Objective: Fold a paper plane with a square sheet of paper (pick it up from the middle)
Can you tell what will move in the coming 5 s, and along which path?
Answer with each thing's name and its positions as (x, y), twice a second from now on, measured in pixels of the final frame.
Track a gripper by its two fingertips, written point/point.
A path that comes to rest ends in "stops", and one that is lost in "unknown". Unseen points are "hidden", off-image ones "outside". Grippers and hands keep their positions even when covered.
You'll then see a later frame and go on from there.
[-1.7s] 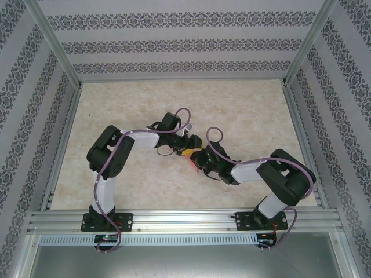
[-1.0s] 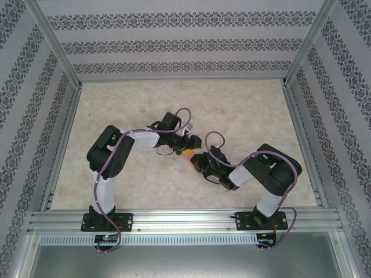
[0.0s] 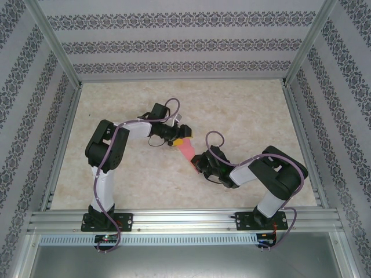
robot's left gripper: (182, 142)/(191, 137) (170, 131)/(180, 126) (178, 137)/(188, 132) (186, 148)/(196, 144) (186, 148)/(196, 145) (186, 148)/(196, 145) (186, 148)/(197, 145) (186, 148)/(197, 145) (187, 148)/(197, 145) (186, 148)/(197, 145) (173, 141)/(189, 141)
robot's right gripper: (191, 162)/(191, 162) (190, 161)/(190, 161) (190, 161)/(190, 161) (189, 161)/(189, 161) (188, 160)/(188, 160) (193, 169)/(193, 169) (202, 170)/(203, 171) (189, 162)/(190, 162) (190, 171)/(191, 172) (203, 172)/(208, 175) (210, 163)/(219, 169)

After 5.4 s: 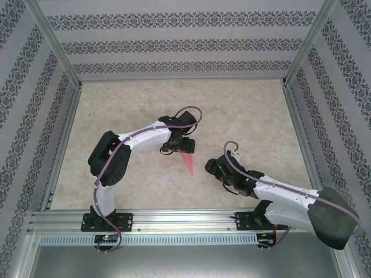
robot's left gripper: (171, 150)/(188, 151) (170, 152)/(180, 153) (169, 153)/(174, 153) (171, 148)/(185, 146) (172, 153)/(173, 153) stops
robot's right gripper: (208, 165)/(218, 171) (201, 163)/(211, 169) (192, 159)/(202, 163) (195, 160)/(205, 164) (190, 157)/(200, 161) (181, 153)/(191, 156) (179, 155)/(188, 157) (178, 156)/(186, 158) (178, 161)/(185, 162) (180, 160)/(185, 160) (183, 161)/(184, 161)

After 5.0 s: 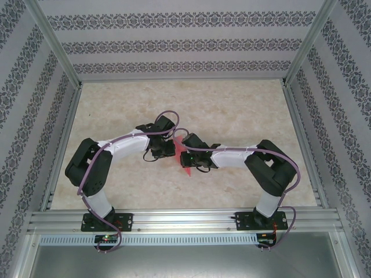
pink paper plane: (183, 153) (191, 149) stops
robot's left gripper: (169, 155)/(172, 154) (161, 147)/(166, 146) (153, 147)/(159, 145) (153, 147)/(159, 146) (152, 147)/(158, 145) (146, 145)/(152, 143) stops
robot's right gripper: (182, 161)/(184, 161) (193, 156)/(193, 156) (192, 160)/(194, 160) (190, 159)/(194, 159) (191, 158)/(195, 158) (190, 157)/(194, 157) (189, 157)/(194, 157) (189, 156)/(194, 157) (188, 155)/(192, 155) (188, 154)/(192, 155) (189, 148)/(196, 149)

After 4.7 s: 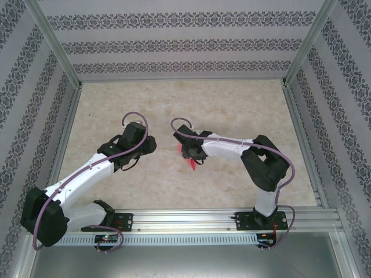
pink paper plane: (188, 149) (188, 149) (189, 149) (189, 143) (179, 130) (177, 131) stops
robot's left gripper: (144, 145)/(152, 143) (144, 145)/(152, 143) (144, 145)/(152, 143) (143, 145)/(152, 143) (140, 144)/(149, 142) (137, 144)/(148, 141) (130, 142)/(146, 138) (95, 140)/(116, 132) (97, 136)/(117, 130) (106, 127)/(127, 126) (109, 129)/(129, 129)
robot's right gripper: (188, 153)/(194, 154) (189, 147)/(196, 148) (189, 152)/(195, 152) (192, 148)/(193, 148) (176, 132)/(176, 133) (177, 138)/(180, 138) (183, 122)/(191, 122) (245, 123)/(264, 126) (243, 125)/(261, 126) (245, 124)/(265, 125) (246, 122)/(266, 124)

